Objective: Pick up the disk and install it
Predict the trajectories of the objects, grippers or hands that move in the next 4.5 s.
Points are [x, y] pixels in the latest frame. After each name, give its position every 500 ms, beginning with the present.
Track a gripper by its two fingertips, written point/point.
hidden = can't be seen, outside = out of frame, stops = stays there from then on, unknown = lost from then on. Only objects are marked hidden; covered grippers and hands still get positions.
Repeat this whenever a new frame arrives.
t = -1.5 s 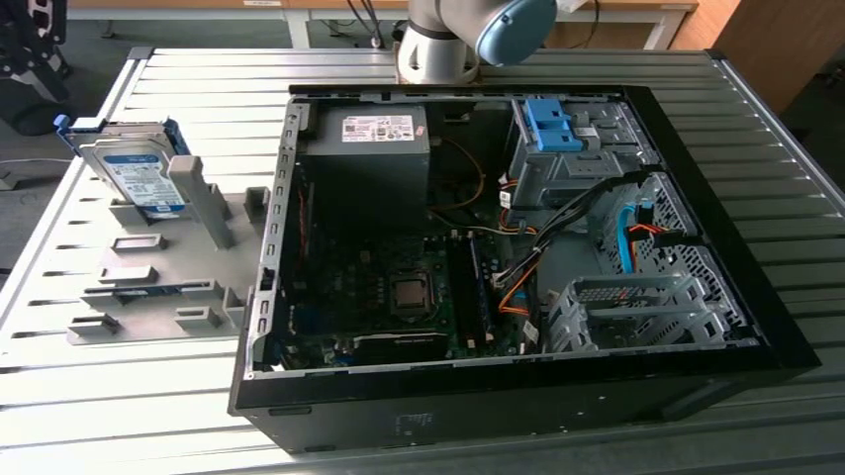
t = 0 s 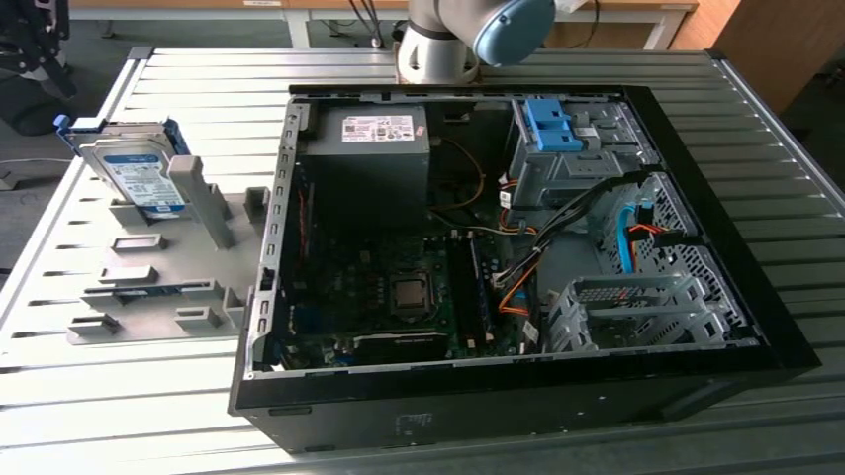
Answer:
gripper: [73, 98]/[72, 98] [74, 98]/[74, 98] [78, 96]/[71, 104] [85, 94]/[70, 115] [88, 92]/[68, 120] [90, 96]/[72, 124] [94, 103]/[77, 131] [97, 110]/[81, 138] [99, 115]/[83, 143] [99, 119]/[83, 147]

